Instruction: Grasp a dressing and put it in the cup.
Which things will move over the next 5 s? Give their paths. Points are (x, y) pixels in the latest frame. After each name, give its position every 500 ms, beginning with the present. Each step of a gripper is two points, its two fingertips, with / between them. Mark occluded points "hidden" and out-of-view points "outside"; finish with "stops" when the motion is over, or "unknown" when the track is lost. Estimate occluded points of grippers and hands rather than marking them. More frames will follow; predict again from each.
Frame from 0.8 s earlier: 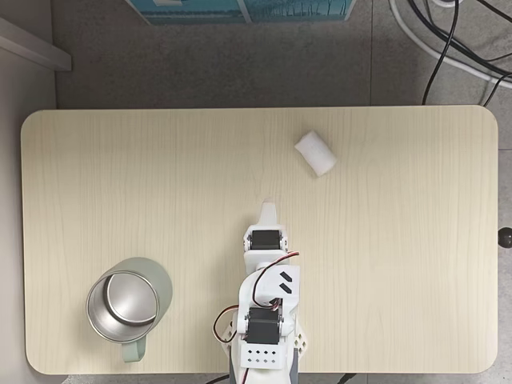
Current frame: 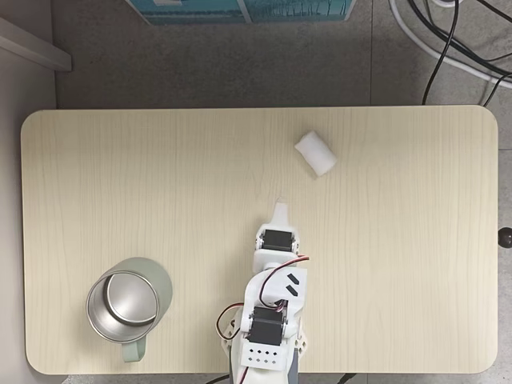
white gauze roll: (316, 154) (316, 154) (316, 154) (316, 154) hidden (317, 153) (283, 165) (190, 224) (138, 278) (131, 303) (128, 303)
white robot gripper: (282, 202)/(281, 199) (309, 175)/(296, 185) (337, 147)/(311, 171) (332, 146)/(309, 168) (326, 146)/(307, 164) (322, 147)/(309, 162) (288, 156)/(281, 170) (186, 220)/(191, 230) (127, 280)/(140, 284) (117, 308)/(134, 310) (100, 313)/(131, 313)

